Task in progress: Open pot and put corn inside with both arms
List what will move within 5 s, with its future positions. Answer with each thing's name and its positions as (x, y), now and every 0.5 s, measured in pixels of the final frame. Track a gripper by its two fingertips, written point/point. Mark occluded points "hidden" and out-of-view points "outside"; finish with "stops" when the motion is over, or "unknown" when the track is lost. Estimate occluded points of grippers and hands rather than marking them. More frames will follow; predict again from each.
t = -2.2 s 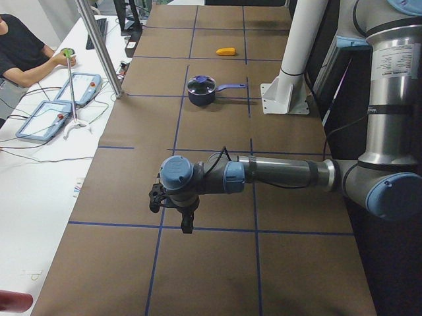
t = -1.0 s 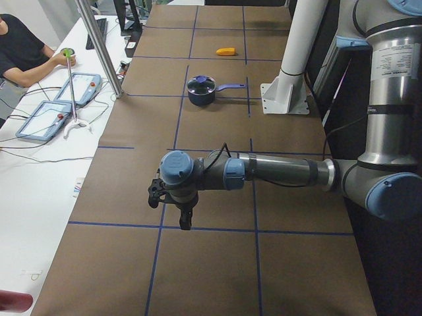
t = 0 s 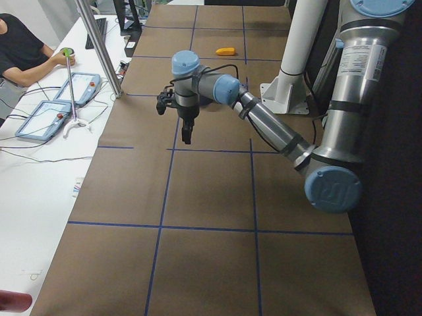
robot's left gripper: (189, 144)/(192, 127) (202, 104)/(202, 90) (202, 86)/(202, 74) (202, 77)/(202, 67) (201, 80)/(202, 70) (200, 82)/(200, 72) (202, 85)/(202, 75) (202, 85)/(202, 78) (203, 82)/(203, 75) (202, 80)/(202, 74) (202, 91)/(202, 84)

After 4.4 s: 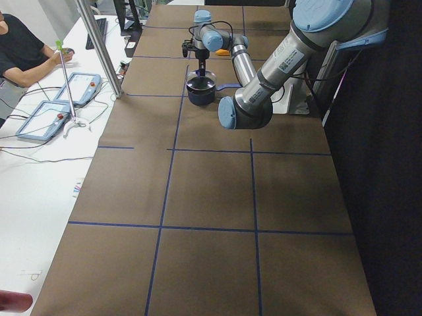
glass lid with blue knob: (201, 78) (201, 90) (200, 101) (200, 111) (201, 120) (202, 122) stops
robot's left gripper: (203, 80)/(202, 73) (202, 90)/(202, 83) (202, 103)/(202, 96) (201, 115)/(202, 107) (203, 124)/(202, 116) (204, 126)/(204, 118) (205, 125)/(205, 114) (207, 118)/(205, 106) (202, 112)/(200, 99) (199, 109)/(196, 96) (199, 109)/(196, 96)
robot's right gripper: outside (207, 1)/outside (206, 5)/(206, 2) (205, 9)/(206, 5) (204, 15)/(206, 11) (204, 16)/(206, 13) (205, 20)/(207, 16) (209, 35)/(211, 31) (217, 47)/(218, 42) (225, 53)/(225, 47) (227, 54)/(227, 48)

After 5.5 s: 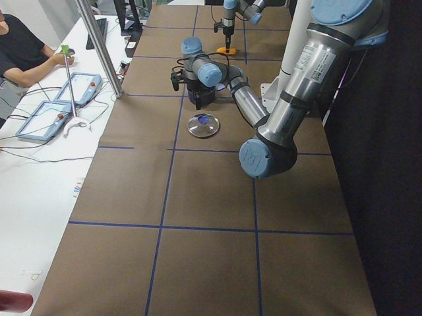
yellow corn cob: (226, 51) (219, 50) (212, 53) (208, 62) (204, 72) (201, 80) (200, 84) (199, 89) stops
robot's left gripper: (199, 110)/(196, 96) (196, 113)/(193, 100) (185, 133)/(186, 119) (173, 156)/(179, 141) (164, 173)/(172, 157) (164, 192)/(171, 173) (162, 216)/(169, 194) (171, 240)/(176, 215) (181, 237)/(185, 212) (185, 232)/(189, 208) (188, 233)/(192, 209)
robot's right gripper: (228, 50)/(228, 47) (221, 49)/(221, 46) (212, 54)/(213, 52) (206, 66)/(207, 63) (200, 78)/(202, 75) (200, 81)/(201, 76) (198, 79)/(201, 71) (191, 57)/(195, 50) (187, 38)/(189, 32) (190, 22)/(190, 16) (200, 9)/(200, 4)

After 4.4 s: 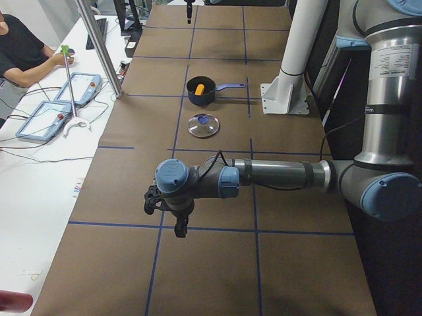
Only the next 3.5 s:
robot's right gripper: (188, 24)/(189, 18) (199, 10)/(198, 6) (207, 1)/outside (215, 2)/outside (214, 0)/outside stops

